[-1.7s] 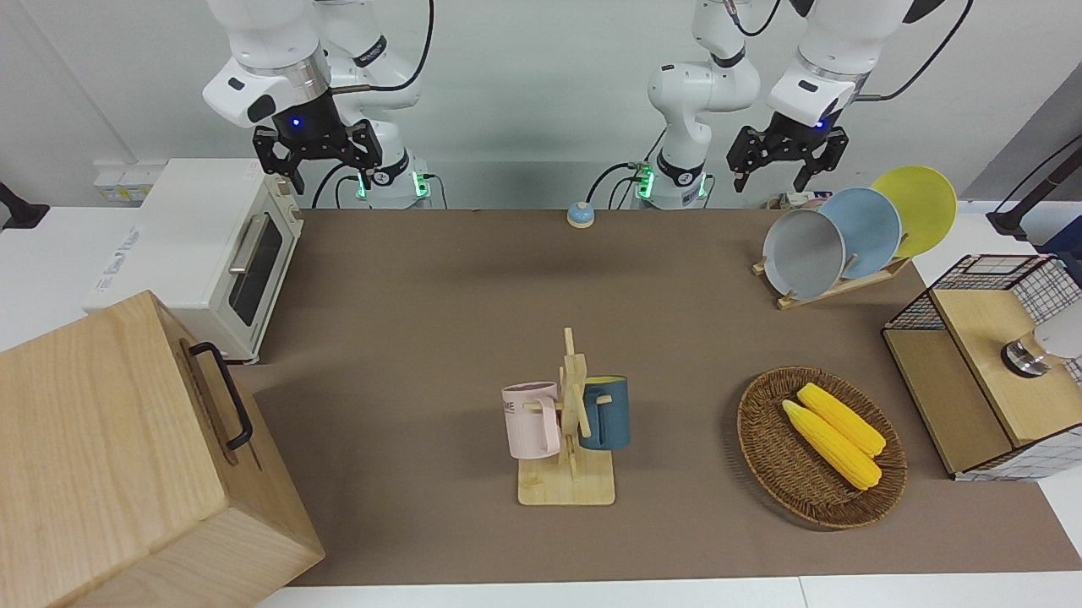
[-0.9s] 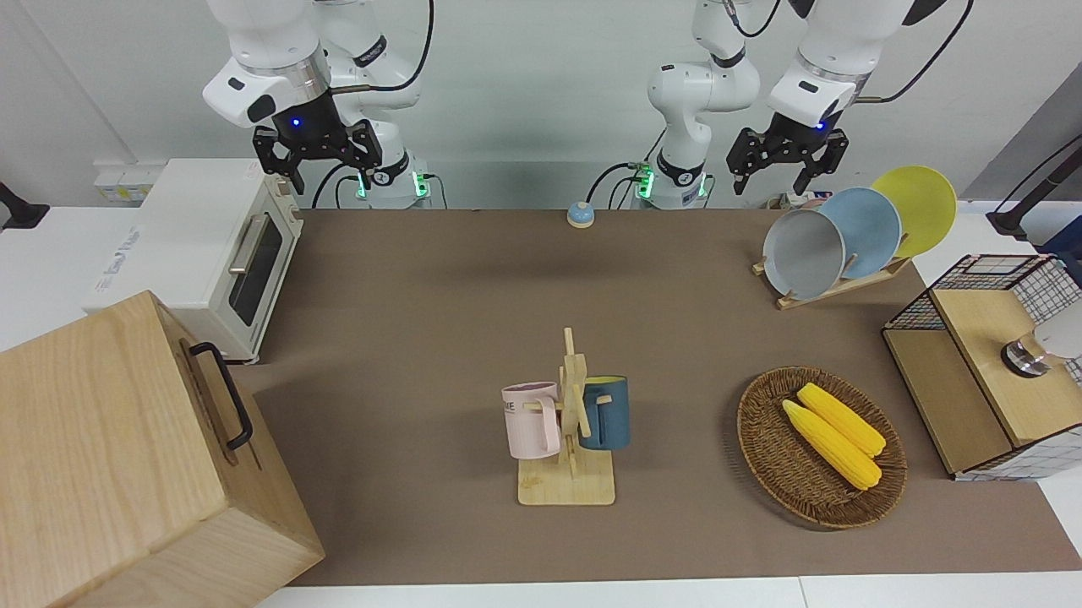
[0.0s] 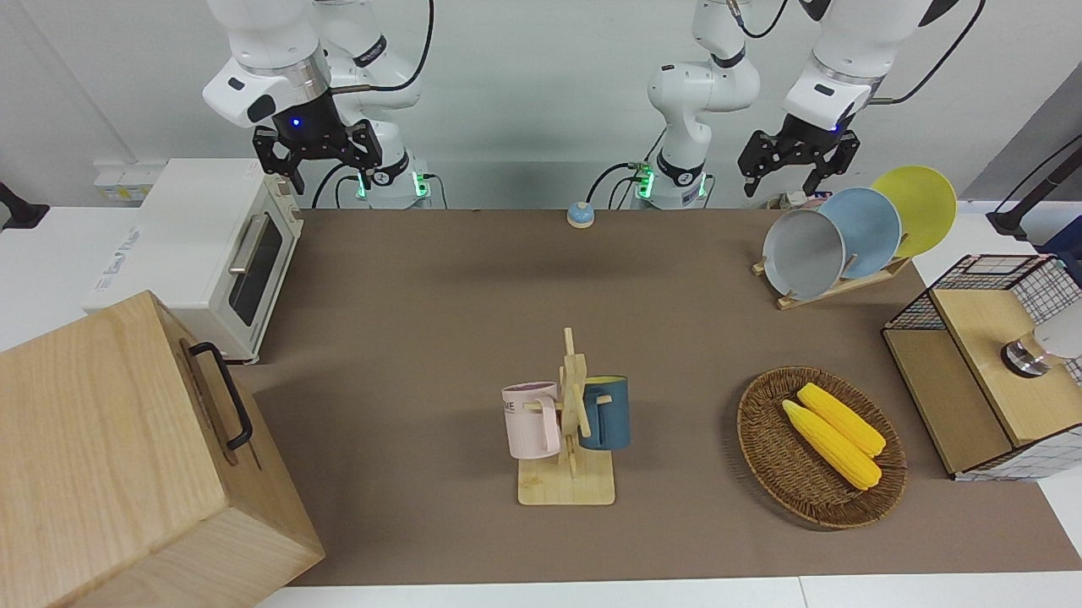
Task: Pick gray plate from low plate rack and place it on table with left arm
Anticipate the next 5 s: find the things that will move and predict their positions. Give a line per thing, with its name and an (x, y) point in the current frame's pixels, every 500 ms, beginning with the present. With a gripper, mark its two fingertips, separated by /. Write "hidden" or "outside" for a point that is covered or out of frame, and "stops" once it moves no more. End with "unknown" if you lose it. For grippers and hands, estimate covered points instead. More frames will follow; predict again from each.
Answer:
gray plate: (803, 253) (803, 253) (803, 253) (803, 253) (803, 253) (803, 253) (803, 253) (803, 253) (806, 250) (819, 240) (819, 226)
right gripper: (749, 196)/(808, 194) (786, 194)/(845, 192) (815, 199)/(873, 197) (831, 215)/(887, 212) (822, 231)/(874, 228) (813, 244)/(862, 240) (815, 248)/(847, 243) (820, 250)/(830, 245) (822, 248)/(832, 243) (836, 235)/(844, 230) (836, 223)/(844, 218)

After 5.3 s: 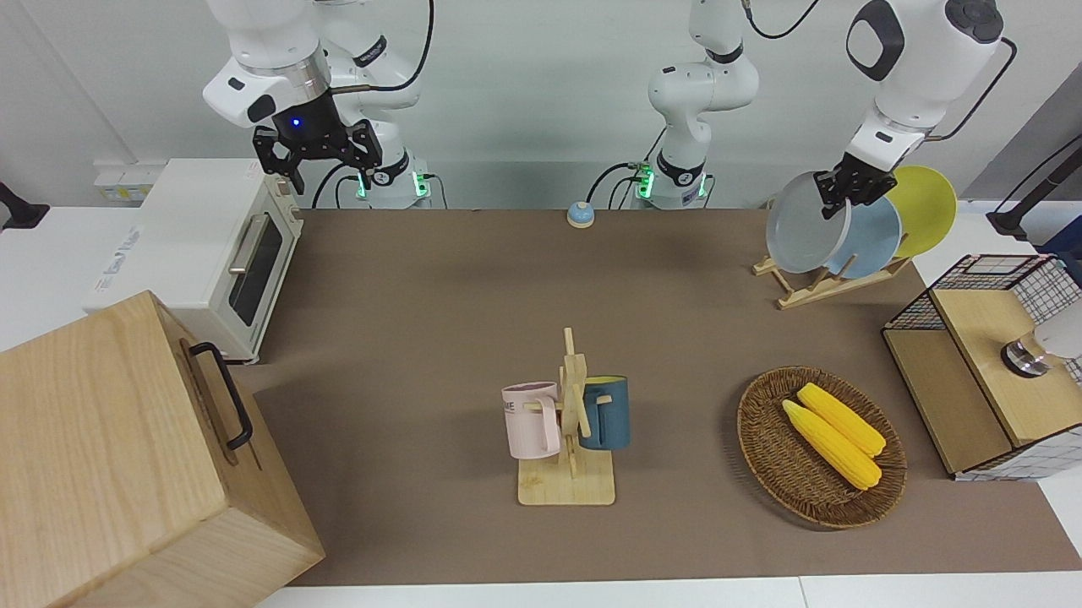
gray plate: (808, 221) (761, 215) (722, 228) (704, 241) (699, 255) (697, 261) (695, 264) (693, 270) stops
right gripper: (825, 218)/(833, 213) (779, 213)/(786, 210) (740, 229)/(746, 224) (722, 242)/(727, 239) (715, 256)/(720, 253) (711, 263)/(717, 261) (709, 267)/(717, 266) (712, 265)/(733, 274) (716, 264)/(748, 282) (757, 238)/(799, 251) (775, 220)/(820, 227)

